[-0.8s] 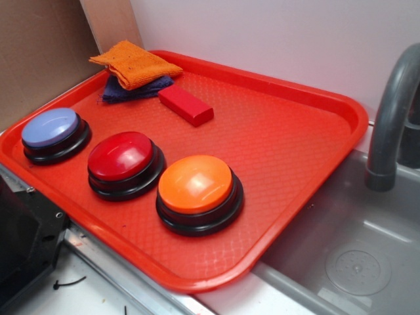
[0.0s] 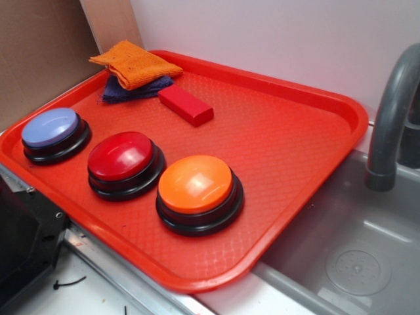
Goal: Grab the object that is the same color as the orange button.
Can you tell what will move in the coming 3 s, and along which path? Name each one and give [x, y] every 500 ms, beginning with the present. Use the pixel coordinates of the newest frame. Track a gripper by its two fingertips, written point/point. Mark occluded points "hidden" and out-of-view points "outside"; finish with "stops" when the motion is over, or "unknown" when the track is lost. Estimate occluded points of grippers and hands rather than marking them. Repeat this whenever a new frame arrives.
orange cloth: [135, 65] [135, 65] [135, 65] [136, 66] [138, 68] [136, 61] [121, 26]
robot's right gripper: outside [22, 33]/[78, 15] [64, 50]/[104, 26] [102, 62]/[136, 42] [116, 80]/[144, 64] [124, 75]/[142, 67] [111, 21]/[127, 19]

